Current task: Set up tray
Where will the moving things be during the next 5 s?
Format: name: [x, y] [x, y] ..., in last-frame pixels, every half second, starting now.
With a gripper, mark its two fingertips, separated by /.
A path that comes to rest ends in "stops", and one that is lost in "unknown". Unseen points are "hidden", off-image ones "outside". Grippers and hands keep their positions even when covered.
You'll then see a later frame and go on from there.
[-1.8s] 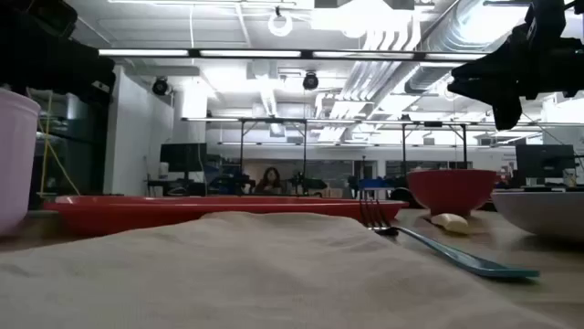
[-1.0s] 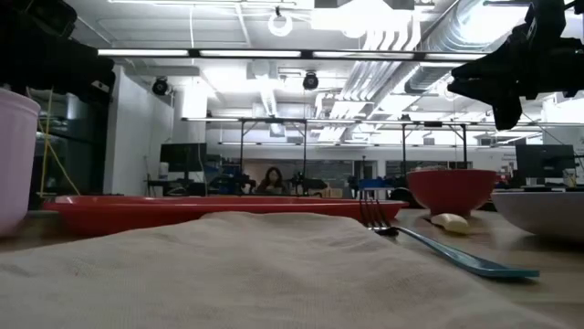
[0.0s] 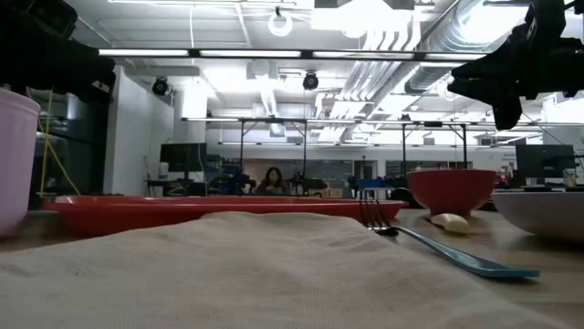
robot's left gripper: [112, 70]/[93, 60] [112, 70]/[92, 60] [112, 69]/[92, 59] [111, 69]/[92, 58] [119, 54]/[102, 40] outside outside outside outside outside outside

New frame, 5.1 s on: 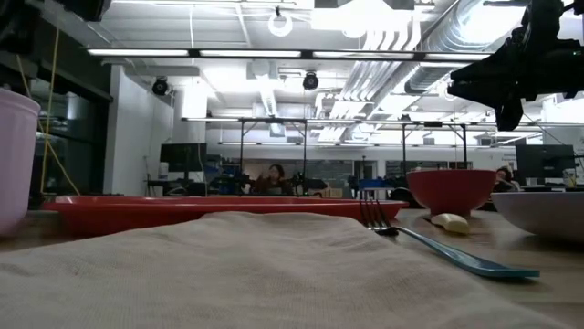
pink mug: [15, 162] [15, 162] [15, 162] [15, 162] [15, 162] [16, 135] [18, 108] [19, 80] [74, 53] [137, 82] [154, 95]
robot's left gripper: outside outside outside outside outside outside outside outside [49, 21]/[49, 21] [124, 58]/[124, 58] [137, 71]/[138, 71]

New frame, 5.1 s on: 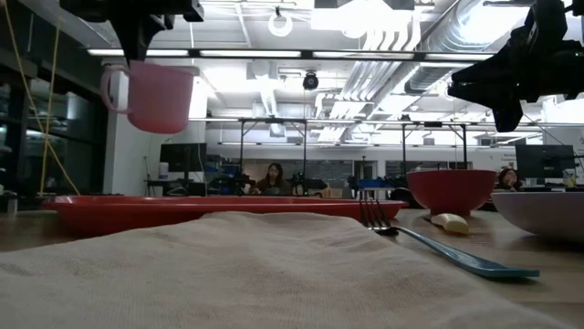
pink mug: [155, 96] [121, 120] [99, 155] [110, 174] [105, 174] stops
robot's left gripper: [137, 71]/[137, 71] [101, 93]/[101, 93] [78, 128]/[78, 128] [85, 148]/[85, 148] [79, 145]/[79, 145] [78, 149]/[78, 149] [73, 150]/[76, 150] [72, 150]/[77, 150] [63, 151]/[84, 149] [61, 143]/[92, 139] [92, 87]/[119, 80]

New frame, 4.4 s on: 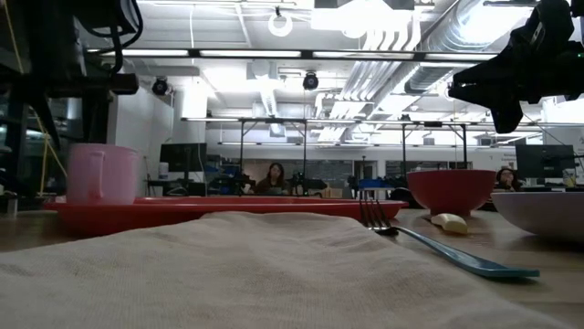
robot's left gripper: [60, 148]/[90, 145] [88, 100]/[115, 94] [91, 43]/[124, 35] outside outside outside outside outside outside outside outside
robot's right gripper: [453, 80]/[450, 91] [454, 79]/[451, 90] [454, 79]/[451, 90] [454, 78]/[451, 89] [457, 75]/[453, 87] [457, 70]/[452, 81] [456, 60]/[451, 71] [455, 60]/[451, 71] [457, 53]/[452, 65] stops

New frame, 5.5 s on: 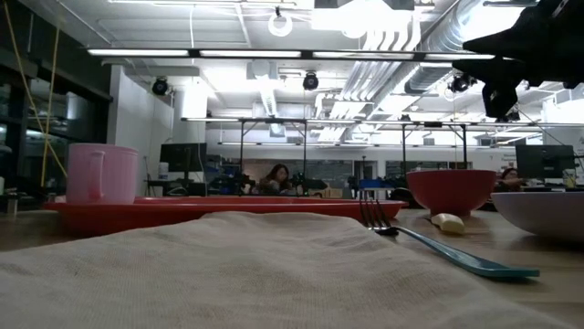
robot's left gripper: outside/[0, 52] outside outside outside outside outside outside outside outside outside outside/[18, 32]
robot's right gripper: [463, 47]/[455, 60] [467, 41]/[459, 55] [468, 31]/[460, 46] [468, 31]/[460, 46] [464, 32]/[456, 46] [447, 47]/[443, 57] [434, 49]/[432, 57] [444, 54]/[439, 64] [518, 105]/[506, 116] [563, 166]/[547, 170] [559, 170]/[542, 173]

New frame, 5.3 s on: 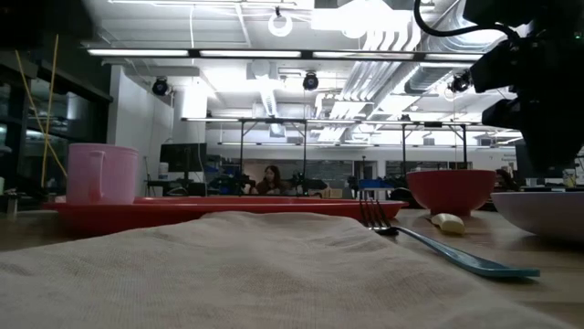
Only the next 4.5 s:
pale lilac deep plate: [551, 215] [551, 215] [551, 215] [544, 216] [537, 217] [544, 213] [538, 86] [500, 24] [461, 37] [422, 39]
robot's left gripper: [120, 95]/[152, 9] [166, 61]/outside [180, 16]/outside [182, 6]/outside [181, 7]/outside [181, 9]/outside [187, 9]/outside outside outside outside
robot's right gripper: [562, 170]/[546, 173] [567, 171]/[550, 174] outside/[567, 200] outside outside outside outside [531, 63]/[531, 63] [457, 76]/[457, 76] [437, 74]/[437, 74]

